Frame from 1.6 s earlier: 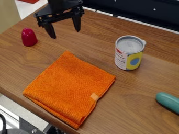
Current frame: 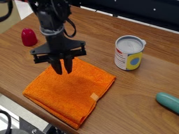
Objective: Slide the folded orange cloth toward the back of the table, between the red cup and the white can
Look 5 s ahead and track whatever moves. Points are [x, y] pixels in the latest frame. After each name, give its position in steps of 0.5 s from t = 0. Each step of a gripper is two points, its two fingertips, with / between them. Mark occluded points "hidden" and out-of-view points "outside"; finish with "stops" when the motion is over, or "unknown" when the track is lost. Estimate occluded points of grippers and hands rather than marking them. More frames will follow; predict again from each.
folded orange cloth: [70, 88] [70, 88] [70, 87] [69, 86] [69, 75] [69, 63] [70, 57] [71, 51] [72, 48] stops
black robot gripper: [60, 74]/[69, 73] [66, 79]/[70, 78] [66, 78]/[71, 77] [67, 78]/[71, 77] [67, 67]/[71, 66] [67, 54]/[71, 53] [67, 47]/[72, 46] [68, 40]/[72, 39] [68, 34]/[72, 33] [67, 28]/[71, 27] [60, 33]/[65, 32]

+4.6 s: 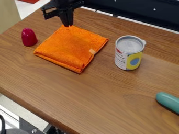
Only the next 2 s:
black robot gripper: [67, 27]/[71, 26] [56, 38]/[61, 37] [44, 62]/[50, 61] [45, 83]/[54, 82] [39, 85]/[58, 82]

